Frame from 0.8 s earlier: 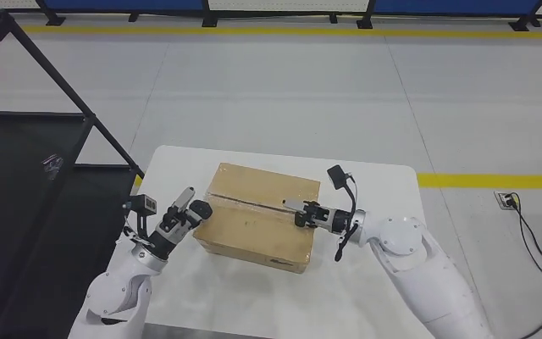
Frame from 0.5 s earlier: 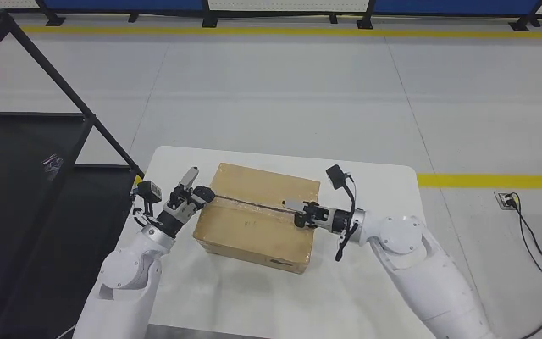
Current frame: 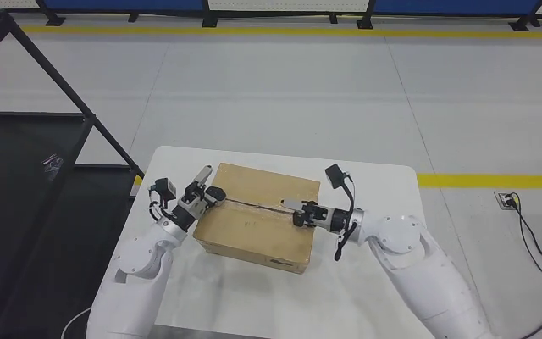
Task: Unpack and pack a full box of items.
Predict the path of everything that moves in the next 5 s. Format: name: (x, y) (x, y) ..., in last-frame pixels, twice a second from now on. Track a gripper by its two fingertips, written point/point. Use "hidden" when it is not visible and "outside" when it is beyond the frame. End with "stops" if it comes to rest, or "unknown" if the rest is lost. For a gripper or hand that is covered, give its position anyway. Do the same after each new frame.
robot's left gripper: (220, 192)/(208, 166) (217, 190)/(200, 164) (194, 187)/(167, 165) (180, 193)/(147, 172) (181, 193)/(148, 171) (186, 191)/(155, 169) (189, 190)/(160, 167) (191, 189)/(163, 166) (191, 188)/(163, 165) (192, 188)/(165, 165) (190, 200)/(169, 177)
robot's right gripper: (283, 201)/(296, 214) (249, 197)/(269, 208) (226, 195)/(230, 197) (219, 195)/(220, 195) (225, 199)/(226, 199) (243, 200)/(243, 200) (261, 206)/(261, 206) (274, 211)/(275, 211) (291, 215)/(292, 215) (305, 213)/(305, 213) (274, 207)/(275, 207)

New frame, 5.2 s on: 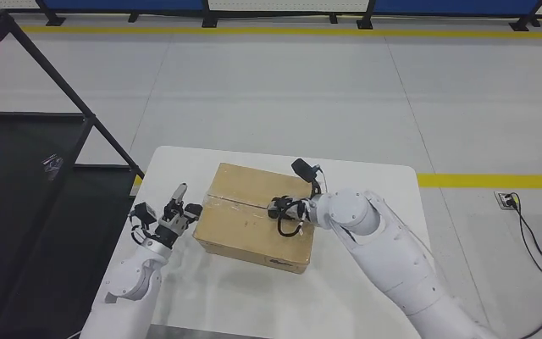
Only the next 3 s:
cardboard box: (257, 218) (271, 220) stops
robot's left gripper: (199, 208)/(183, 184) (213, 215)/(199, 191) (216, 216)/(202, 192) (209, 213)/(193, 189) (209, 210)/(193, 186) (207, 206)/(190, 182) (197, 200)/(176, 176)
robot's right gripper: (268, 206)/(268, 206) (254, 204)/(254, 204) (230, 206)/(230, 206) (230, 208)/(230, 208) (263, 208)/(264, 208) (302, 208)/(302, 208) (337, 206)/(337, 207)

